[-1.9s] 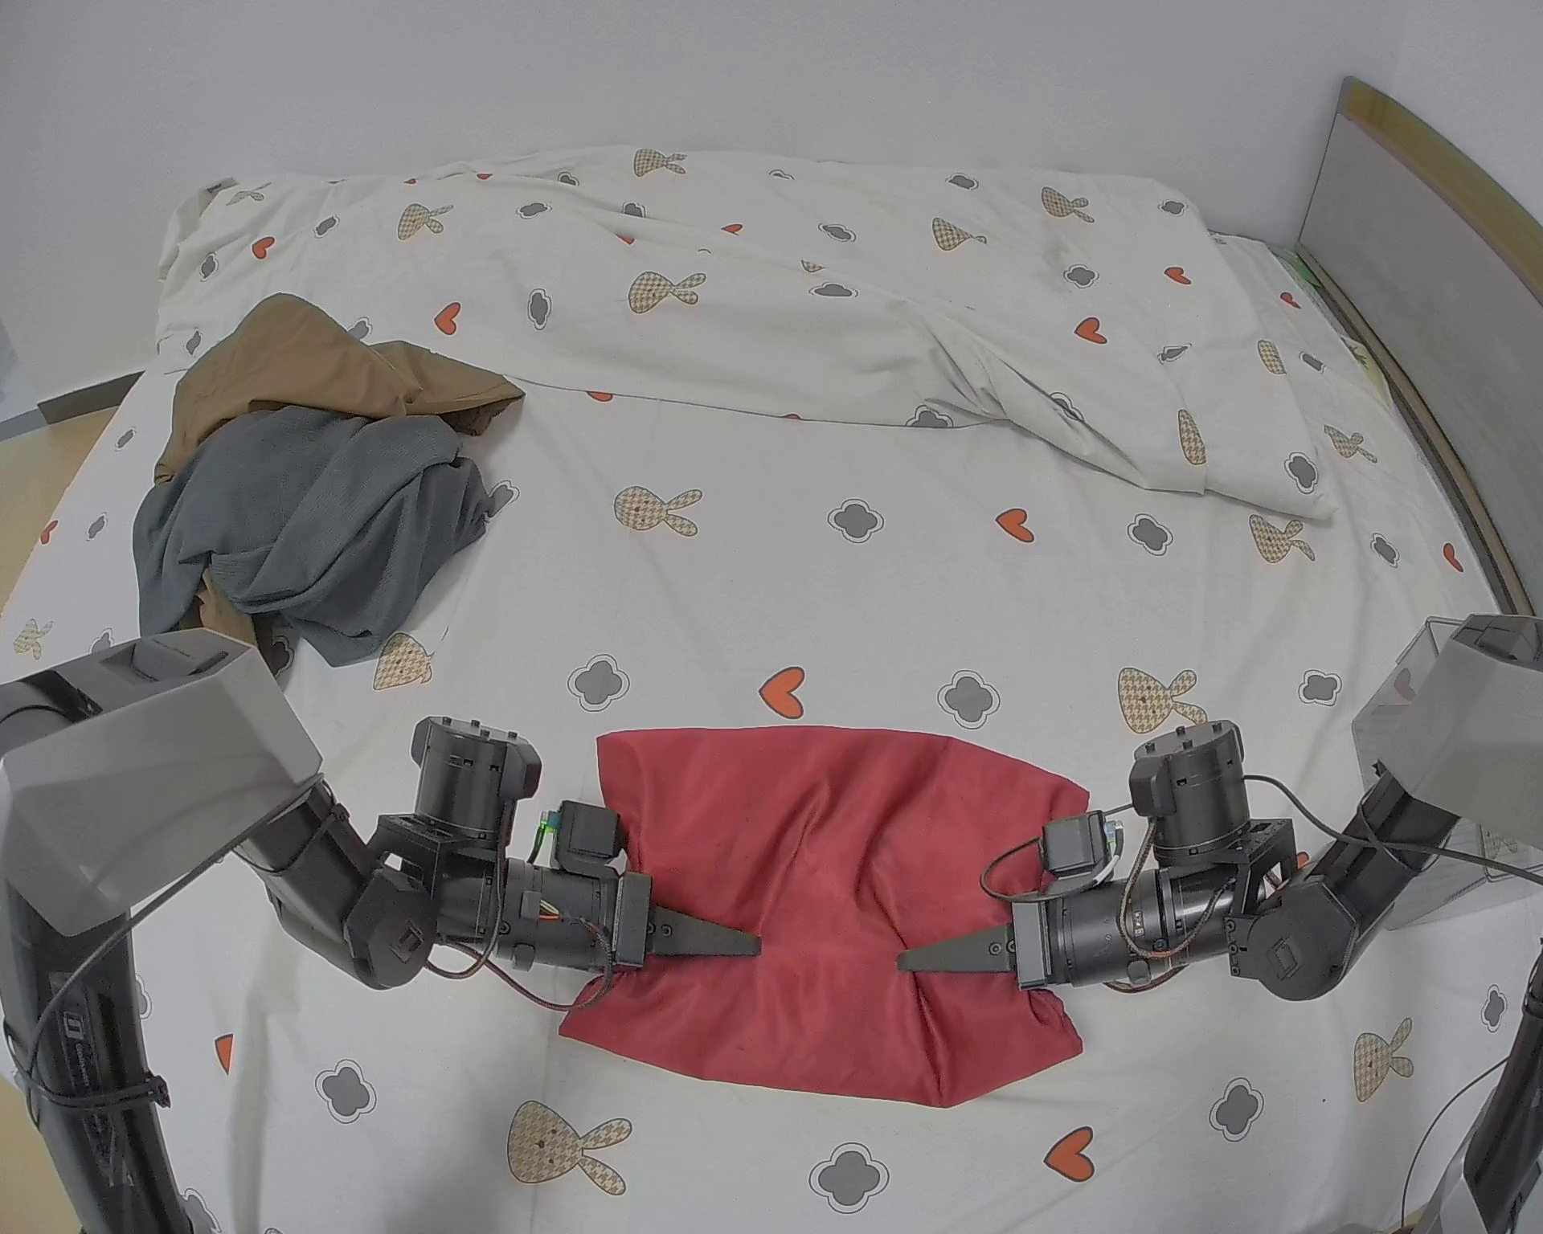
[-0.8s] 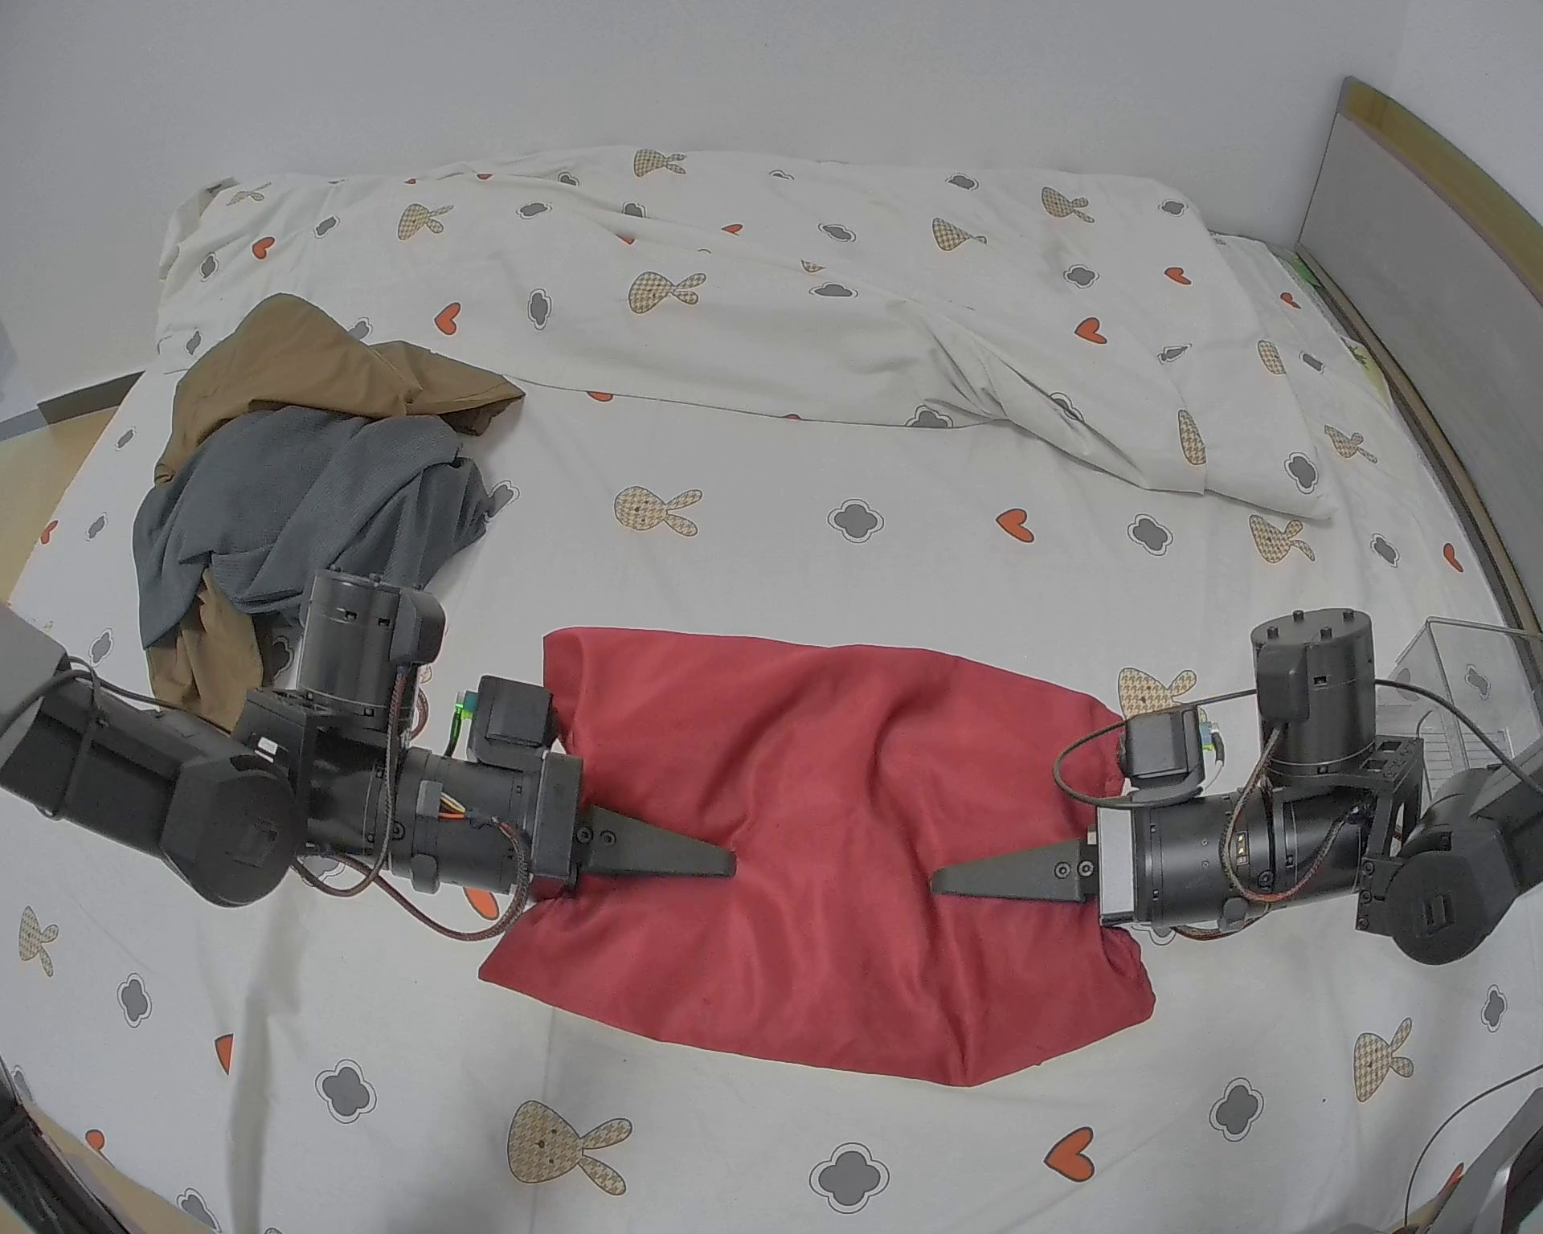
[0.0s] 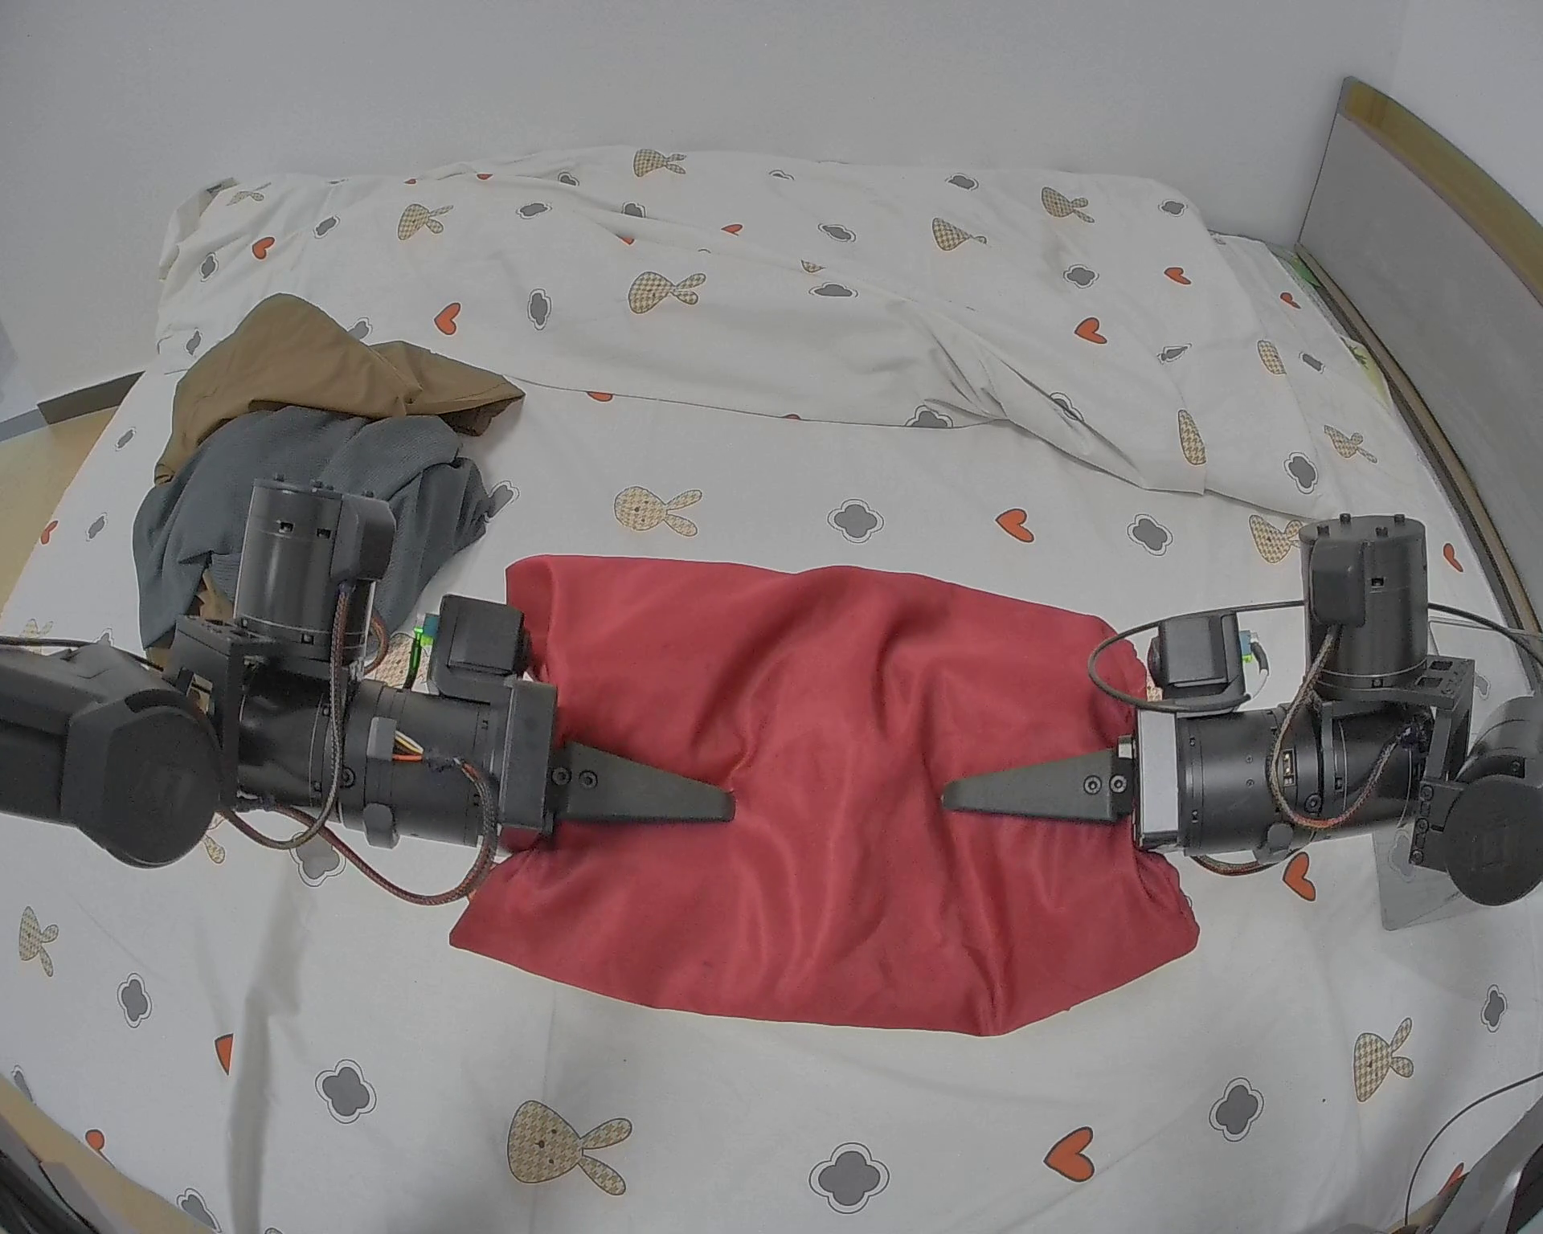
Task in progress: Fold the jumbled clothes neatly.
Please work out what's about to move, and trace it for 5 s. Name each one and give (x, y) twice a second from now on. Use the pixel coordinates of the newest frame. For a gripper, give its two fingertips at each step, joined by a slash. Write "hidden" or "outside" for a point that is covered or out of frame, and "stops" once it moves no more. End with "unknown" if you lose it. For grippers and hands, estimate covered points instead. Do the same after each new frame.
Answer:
red garment: (825, 791) (823, 791) (821, 791) (821, 796) (823, 802) (825, 805) (825, 805) (822, 807) (825, 807) (844, 827) (859, 840)
translucent storage box: (1473, 774) (1473, 774) (1470, 777) (1465, 781) (1460, 766) (1454, 738) (1454, 738) (1454, 738) (1432, 745) (1372, 755) (1319, 767)
robot's left gripper: (719, 796)/(728, 791) (717, 776)/(727, 771) (714, 785)/(723, 780) (715, 784)/(725, 778) (719, 793)/(728, 787) (717, 799)/(727, 794) (717, 801)/(727, 796) (717, 803)/(727, 798) (719, 806)/(728, 800) (739, 840)/(749, 835) (772, 859)/(783, 855)
robot's right gripper: (950, 789)/(957, 793) (959, 796)/(966, 799) (958, 806)/(966, 809) (960, 812)/(968, 815) (962, 812)/(970, 816) (963, 813)/(970, 816) (964, 810)/(972, 814) (963, 811)/(971, 814) (965, 809)/(973, 813) (983, 817)/(990, 820) (1001, 813)/(1008, 816)

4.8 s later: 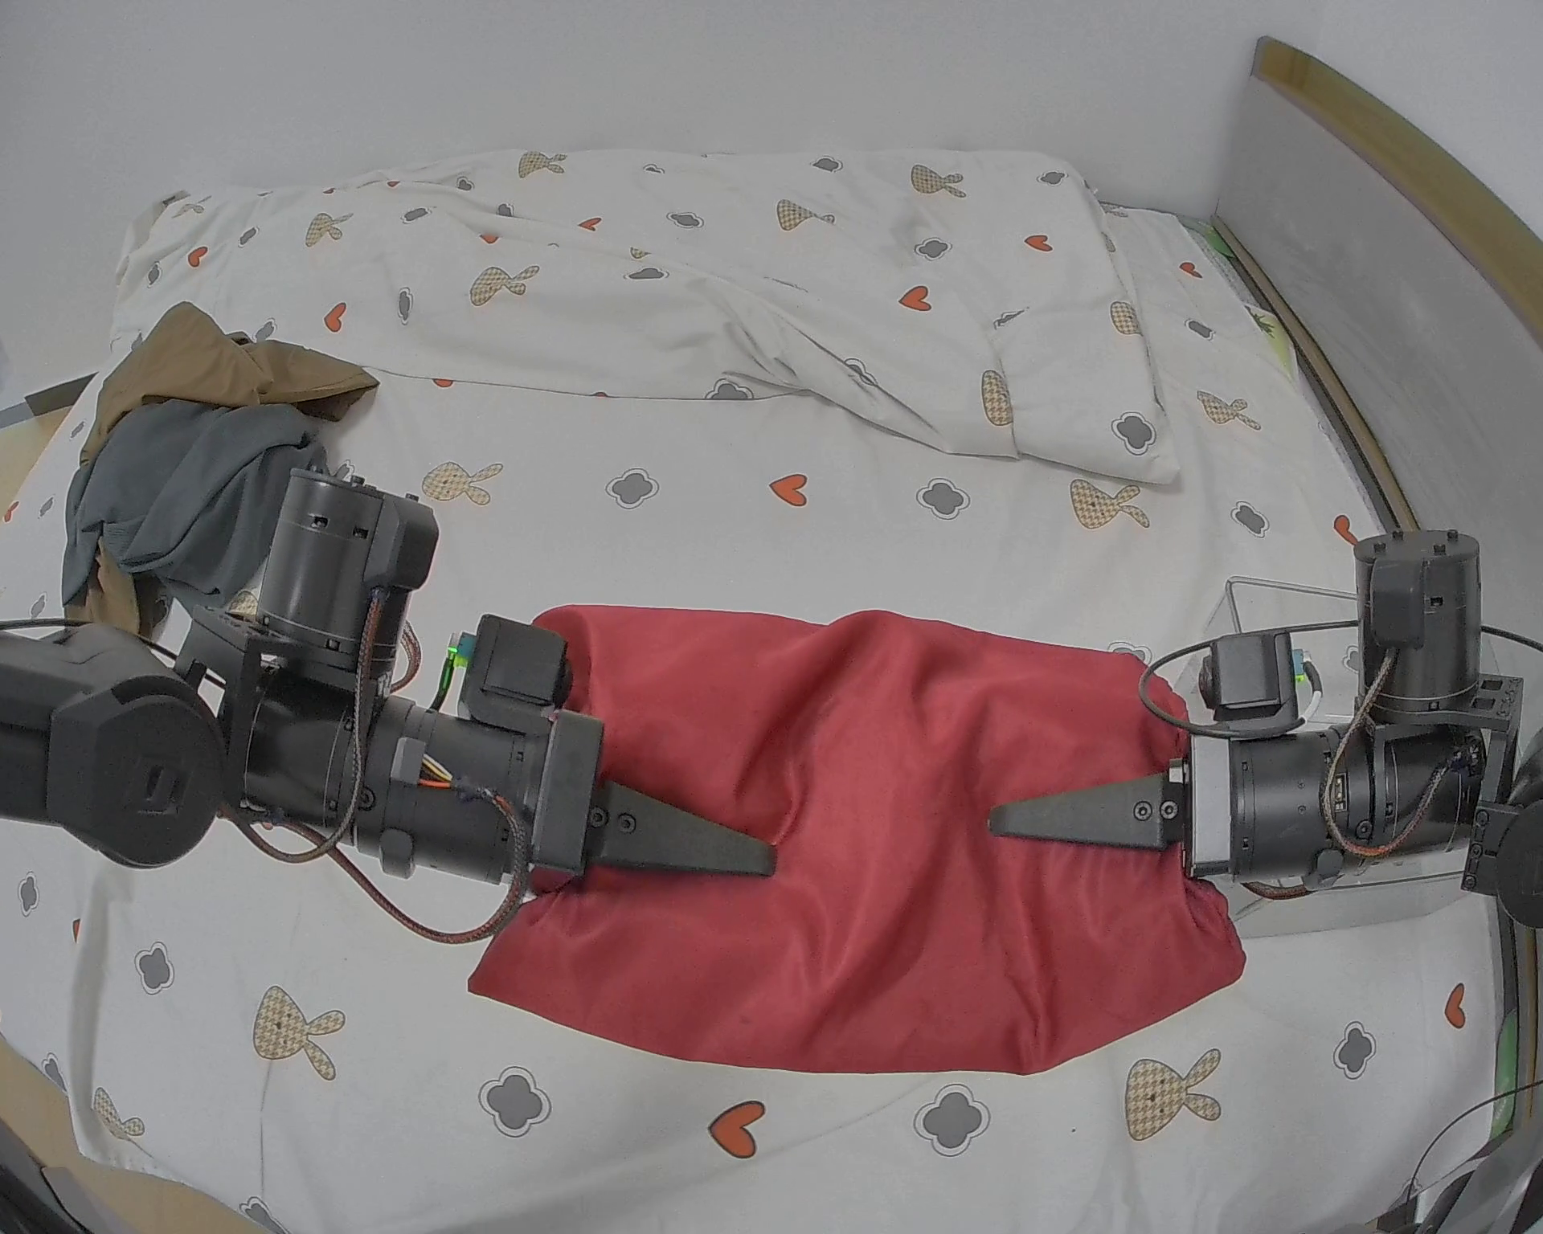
red garment: (856, 839) (864, 842) (871, 845) (879, 847) (888, 850) (966, 823) (1062, 789) (1149, 762) (1202, 764) (1232, 781) (1237, 801)
translucent storage box: (1336, 762) (1295, 775) (1255, 788) (1235, 792) (1206, 797) stops
robot's left gripper: (759, 852)/(770, 847) (783, 867)/(794, 863) (787, 870)/(799, 867) (794, 875)/(806, 872) (796, 874)/(808, 870) (891, 860)/(905, 858) (1029, 813)/(1046, 810) (1130, 795)/(1147, 791) (1184, 779)/(1200, 776) (1229, 812)/(1245, 810) (1216, 840)/(1230, 839)
robot's right gripper: (998, 815)/(1005, 818) (1006, 807)/(1012, 811) (1008, 804)/(1015, 808) (1009, 803)/(1016, 807) (1020, 799)/(1026, 803) (1080, 749)/(1085, 754) (1219, 669)/(1222, 678) (1315, 689)/(1317, 699) (1358, 696)/(1361, 707) (1369, 708)/(1372, 719) (1370, 727)/(1373, 738)

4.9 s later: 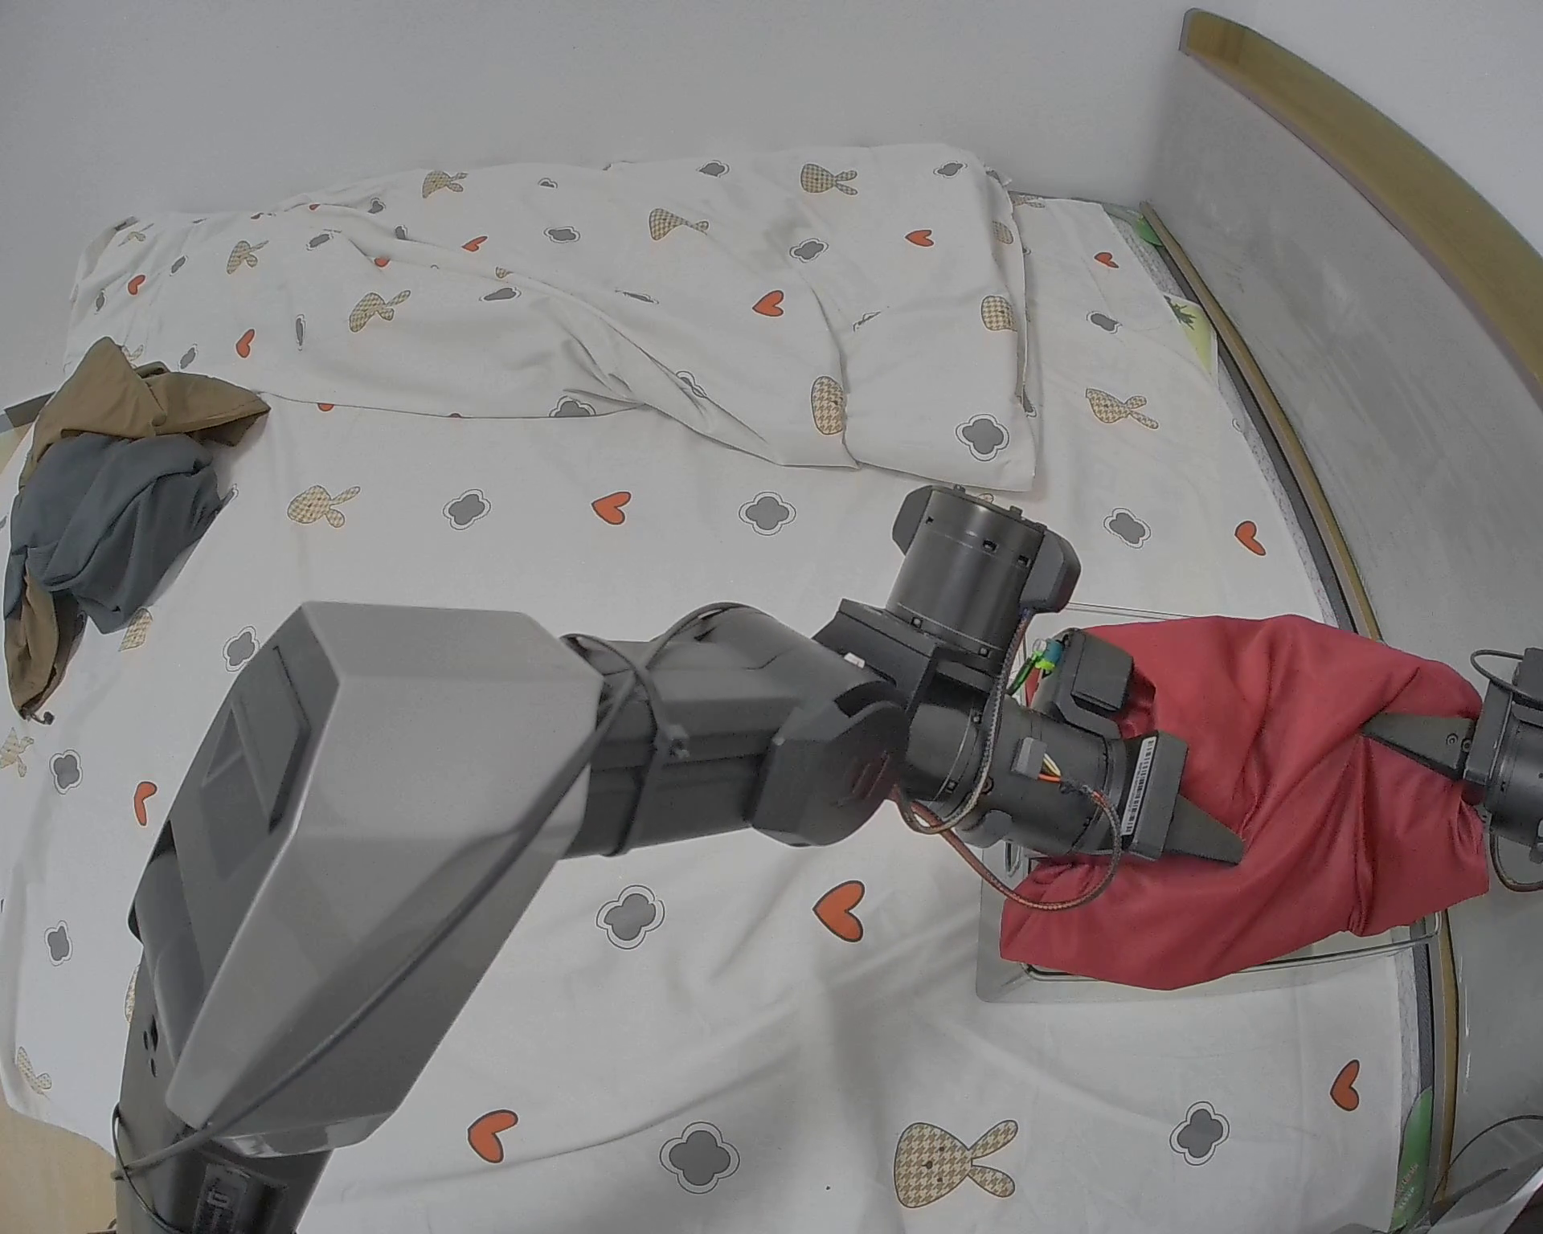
red garment: (1239, 798) (1230, 815) (1222, 829) (1218, 827) (1210, 846) (1195, 852) stops
translucent storage box: (1201, 798) (1194, 799) (1189, 800) (1193, 802) (1162, 807) (1144, 811) stops
robot's left gripper: (1224, 841)/(1237, 840) (1198, 839)/(1212, 837) (1163, 831)/(1268, 821) (1134, 839)/(1251, 840) (1036, 925)/(1164, 956) (1003, 925)/(1138, 954) (1000, 863)/(1147, 889) (962, 816)/(1145, 846) (930, 537)/(1200, 543) (927, 641)/(1119, 680) (894, 698)/(1051, 759)
robot's right gripper: (1370, 723)/(1373, 734) (1355, 746)/(1360, 757) (1335, 722)/(1364, 792) (1347, 718)/(1374, 786) (1342, 742)/(1369, 808) (1334, 771)/(1363, 830) (1304, 806)/(1334, 857) (1303, 794)/(1334, 843) (1335, 766)/(1395, 802) (1324, 872)/(1389, 876) (1317, 923)/(1384, 911)

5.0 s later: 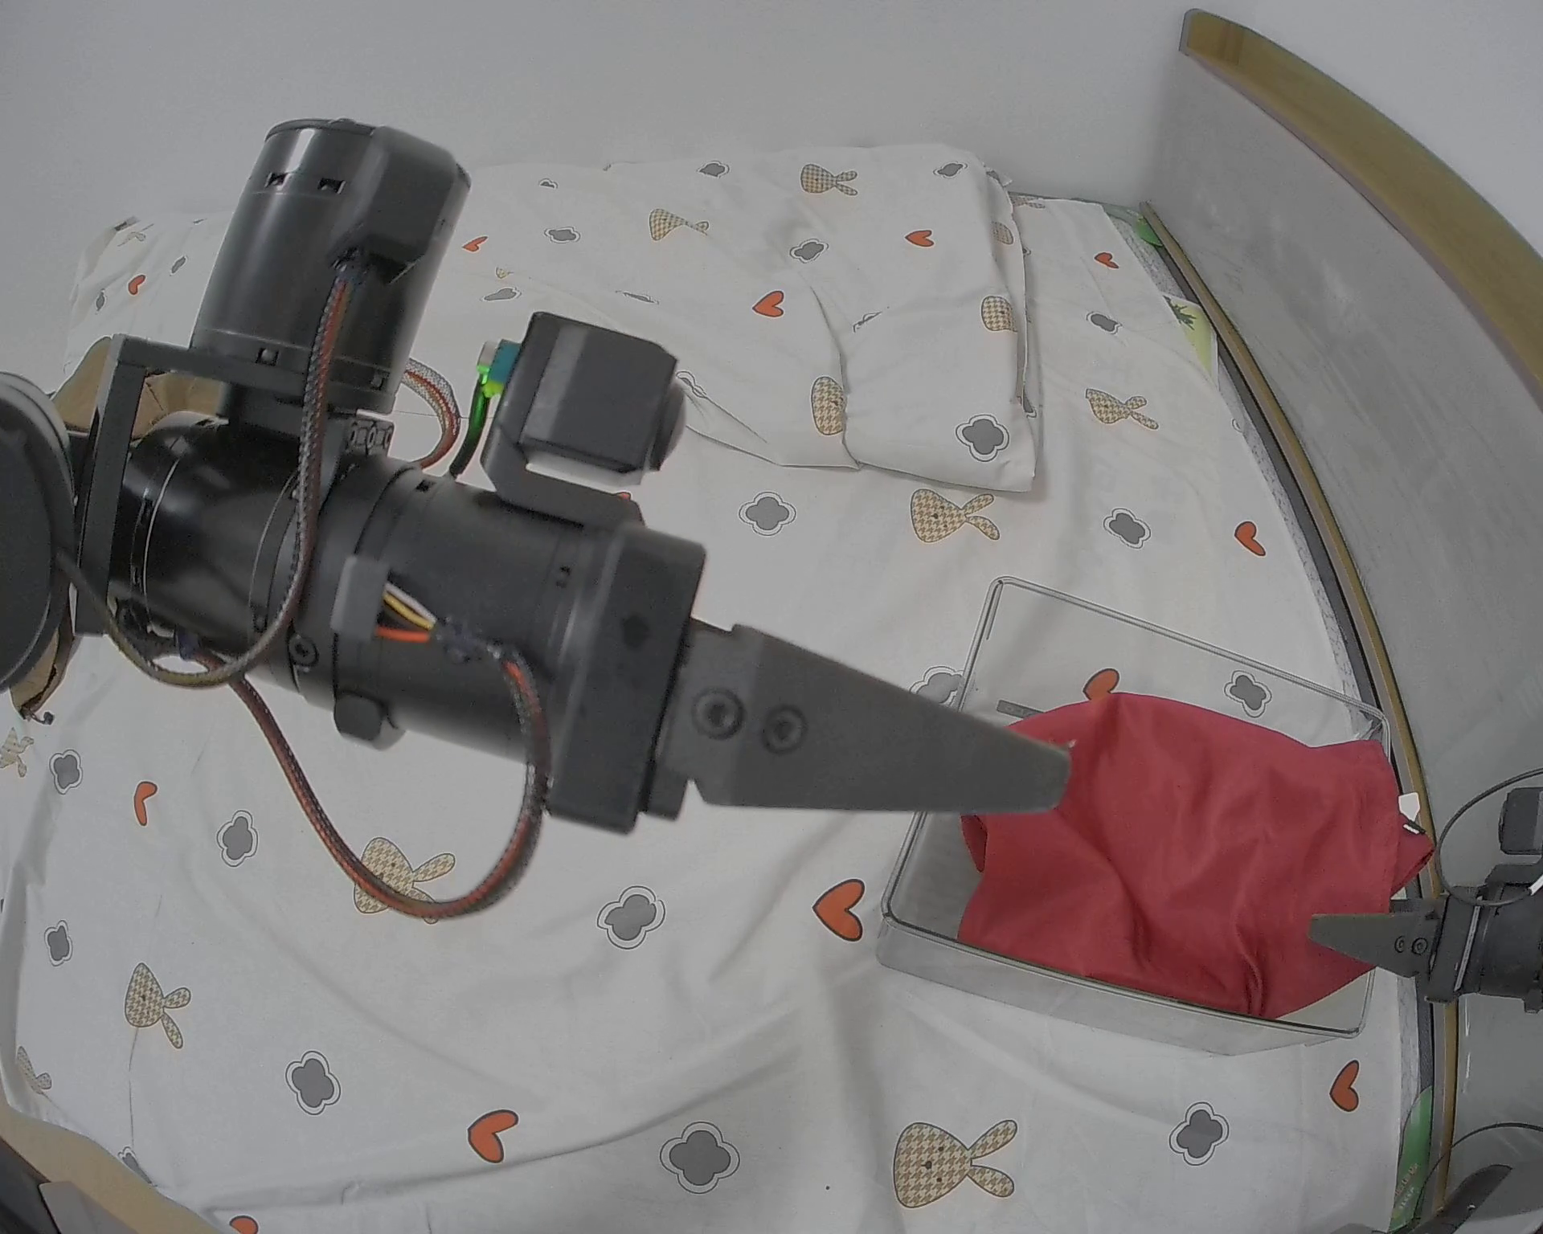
robot's left gripper: (894, 698)/(1051, 759) (883, 699)/(1039, 766) (881, 701)/(1038, 769) (868, 719)/(1018, 788) (829, 741)/(972, 822) (767, 749)/(890, 839) (634, 727)/(738, 754) (292, 777)/(426, 836) (147, 1029)/(259, 1084) (112, 1047)/(213, 1099) (99, 1064)/(195, 1119)
robot's right gripper: (1317, 923)/(1384, 911) (1428, 815)/(1481, 824) (1351, 794)/(1412, 806) (1277, 819)/(1357, 830) (1244, 829)/(1333, 833) (1245, 801)/(1333, 807) (1404, 742)/(1465, 747) (1479, 880)/outside (1415, 1063)/(1508, 995) (1427, 1057)/(1518, 990) (1442, 1052)/(1522, 989)

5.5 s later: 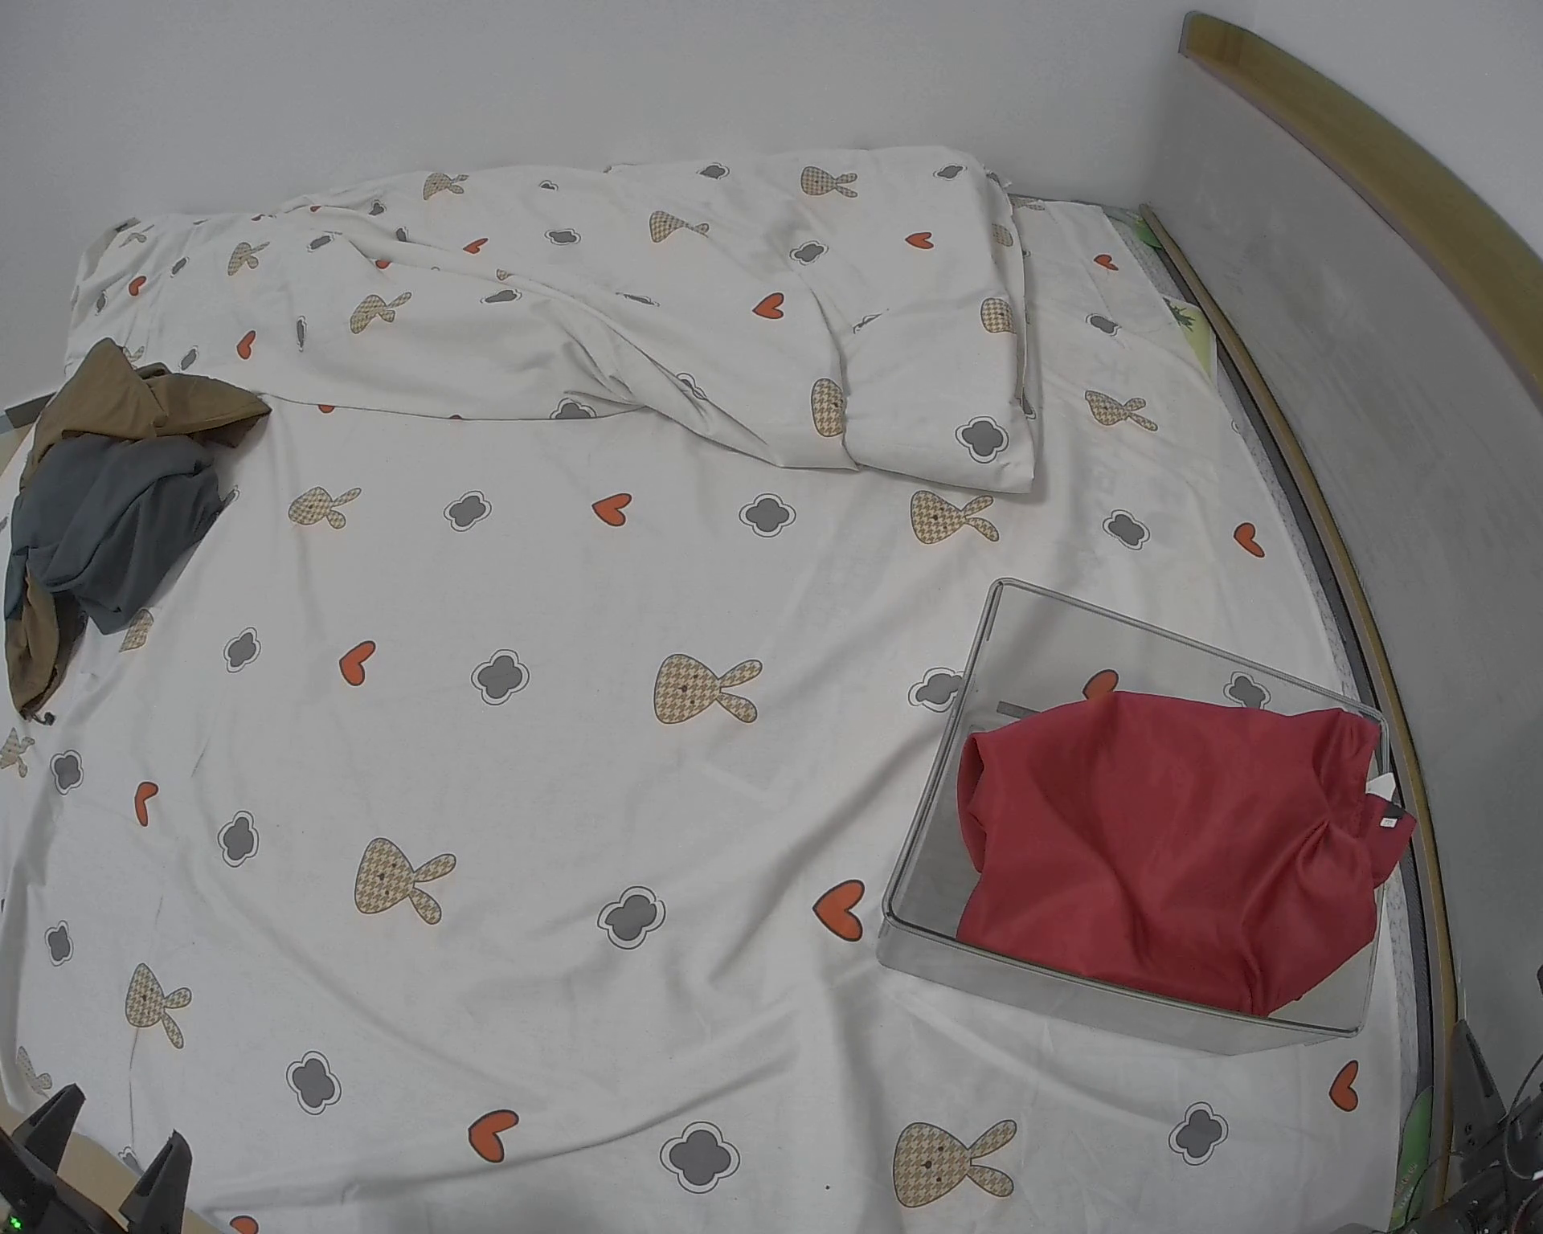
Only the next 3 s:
robot's left gripper: (86, 1083)/(184, 1130) (79, 1029)/(191, 1116) (70, 1034)/(178, 1095) stops

